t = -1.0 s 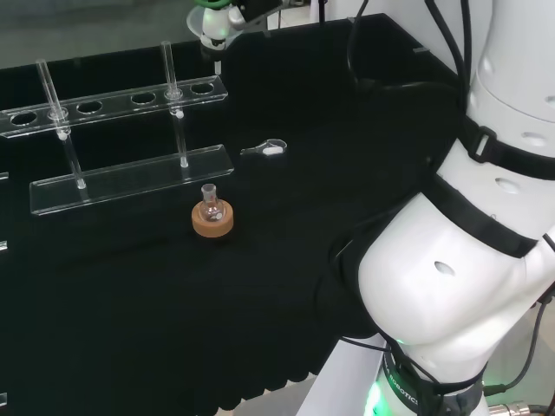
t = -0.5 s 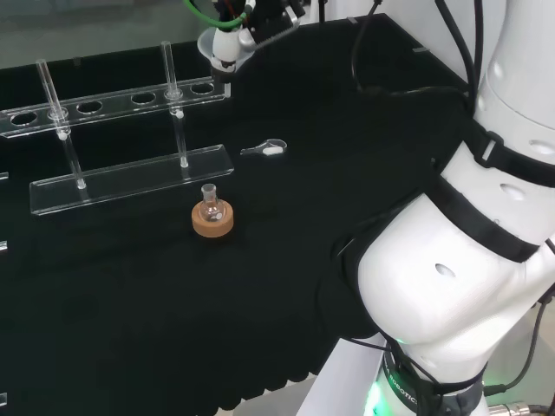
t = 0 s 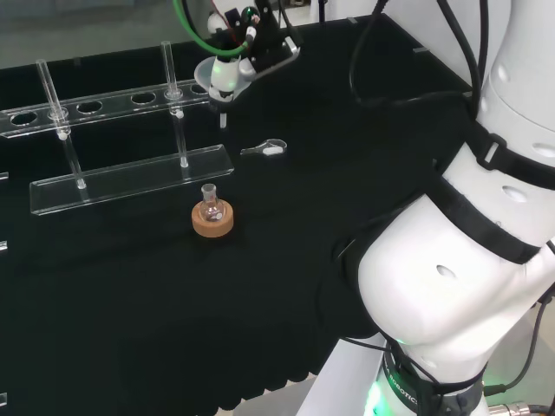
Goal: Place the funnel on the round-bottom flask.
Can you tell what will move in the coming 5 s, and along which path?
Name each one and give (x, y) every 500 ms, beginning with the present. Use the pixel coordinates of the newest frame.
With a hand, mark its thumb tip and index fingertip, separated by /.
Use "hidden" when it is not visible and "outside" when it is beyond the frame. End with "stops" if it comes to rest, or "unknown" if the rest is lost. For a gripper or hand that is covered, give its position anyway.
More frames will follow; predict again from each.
translucent plastic funnel: (222, 88) (217, 106) (212, 125) (206, 143) (206, 148) (206, 152) (205, 155) (205, 158) (204, 162) stops
white and black robot hand: (219, 108)/(225, 101) (215, 126)/(220, 118) (210, 144)/(215, 136) (206, 161)/(211, 153) (206, 166)/(211, 158) (206, 169)/(211, 161) (204, 172)/(210, 164) (203, 174)/(208, 166) (203, 178)/(208, 170) stops

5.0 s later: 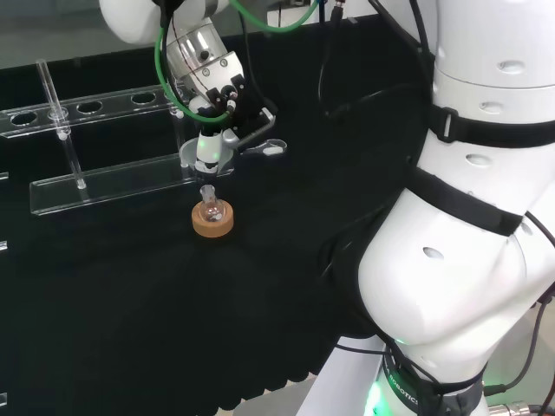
white and black robot hand: (206, 180)/(211, 172) (207, 181)/(212, 173) (208, 181)/(213, 173) (207, 185)/(213, 177) (207, 186)/(212, 177) (206, 186)/(211, 177) (205, 185)/(210, 177) (206, 187)/(211, 178) (203, 187)/(213, 178) (192, 182)/(217, 169) (193, 164)/(230, 147)

